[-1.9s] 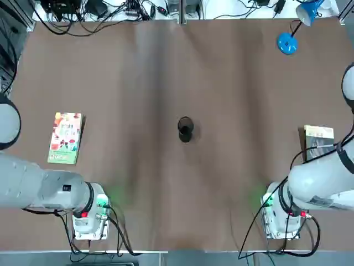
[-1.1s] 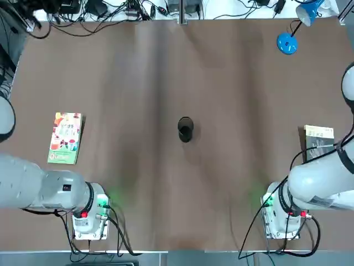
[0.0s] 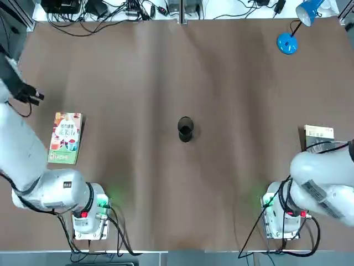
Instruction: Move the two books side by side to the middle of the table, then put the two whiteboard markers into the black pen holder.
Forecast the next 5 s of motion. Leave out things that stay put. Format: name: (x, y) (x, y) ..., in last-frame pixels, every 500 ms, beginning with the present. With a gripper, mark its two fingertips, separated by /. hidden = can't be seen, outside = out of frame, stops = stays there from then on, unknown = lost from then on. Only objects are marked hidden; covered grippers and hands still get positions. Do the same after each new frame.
colorful pink and green book: (65, 138) (65, 138) (65, 138) (65, 137) (65, 137) (69, 122) (76, 98) (93, 72) (121, 55) (152, 56) (169, 71)
dark book with hand cover: (320, 146) (320, 146) (320, 146) (320, 146) (320, 146) (320, 146) (320, 146) (321, 145) (328, 138) (338, 120) (340, 79)
left gripper: (38, 104)/(44, 98) (45, 117)/(50, 112) (52, 119)/(56, 114) (57, 119)/(60, 114) (59, 117)/(61, 114) (63, 100)/(64, 98) (68, 74)/(69, 72) (85, 48)/(86, 45) (113, 30)/(114, 27) (144, 33)/(145, 31) (161, 49)/(162, 46)
right gripper: (346, 29)/(353, 35) (349, 63)/(352, 76) (338, 93)/(337, 102) (333, 108)/(329, 115) (332, 112)/(328, 119) (331, 118)/(327, 123) (329, 125)/(327, 128) (328, 126)/(327, 128) (336, 116)/(336, 118) (350, 92)/(349, 95) outside

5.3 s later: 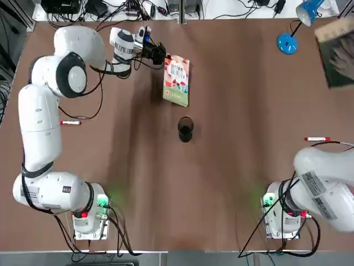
dark book with hand cover: (341, 52) (284, 30) (238, 45) (215, 68) (206, 79) (201, 80) stops
white marker with red cap: (70, 123) (70, 123) (70, 123) (70, 123) (70, 123) (70, 123) (70, 123) (70, 123) (70, 120) (73, 106) (85, 76)
left gripper: (169, 59)/(170, 57) (169, 62)/(171, 57) (148, 52)/(156, 44) (113, 43)/(121, 42) (89, 69)/(92, 67) (63, 105)/(67, 103) (61, 123)/(66, 118) (62, 128)/(62, 120) (64, 122)/(64, 118) (66, 109)/(66, 105) (76, 78)/(77, 74)
right gripper: outside outside (247, 14)/(248, 16) (222, 43)/(223, 45) (213, 56)/(214, 59) (209, 57)/(212, 61) (216, 48)/(224, 55) (241, 33)/(252, 39) (278, 29)/(288, 31) (311, 42)/(314, 44) (314, 75)/(318, 78)

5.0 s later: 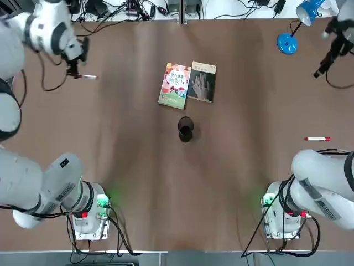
white marker with red cap: (85, 76) (116, 77) (140, 86) (158, 99) (169, 109) (175, 117) (179, 123) (182, 126) stops
white marker with red cap: (318, 139) (318, 139) (318, 139) (318, 139) (318, 139) (318, 139) (318, 139) (316, 132) (321, 98) (317, 55) (285, 33)
left gripper: (76, 78)/(77, 74) (108, 79)/(109, 74) (132, 87)/(134, 82) (151, 99)/(152, 95) (163, 109)/(164, 104) (169, 117)/(171, 112) (173, 123)/(176, 118) (173, 123)/(179, 113) (158, 97)/(166, 88) (125, 50)/(136, 47) (98, 19)/(112, 19)
right gripper: (314, 75)/(318, 78) (321, 101)/(324, 103) (321, 119)/(327, 121) (320, 127)/(326, 133) (323, 129)/(328, 144) (325, 134)/(329, 146) (325, 137)/(326, 141) (322, 130)/(323, 133) (328, 95)/(329, 99) (325, 50)/(327, 54) (294, 28)/(295, 33)

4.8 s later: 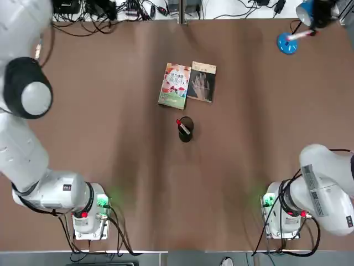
white marker with red cap: (302, 35) (258, 29) (238, 37) (238, 35) (243, 30) (244, 29) (239, 33) (225, 49) (208, 66) (199, 93) (193, 116)
right gripper: (311, 30)/(313, 34) (269, 25)/(270, 30) (248, 34)/(249, 38) (247, 32)/(248, 36) (251, 27)/(252, 31) (253, 25)/(254, 30) (247, 30)/(248, 35) (232, 46)/(233, 50) (214, 64)/(215, 69) (203, 90)/(204, 95) (197, 113)/(198, 117)

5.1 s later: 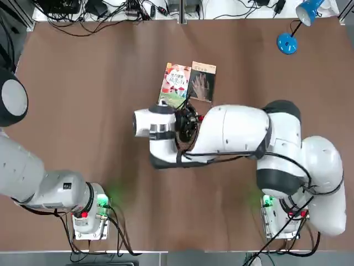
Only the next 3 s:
white marker with red cap: (192, 120) (191, 125) (190, 129) (189, 126) stops
right gripper: (196, 116)/(197, 121) (195, 121)/(197, 125) (193, 125)/(195, 130) (188, 109)/(191, 124) (211, 68)/(213, 77) (241, 22)/(246, 28) outside

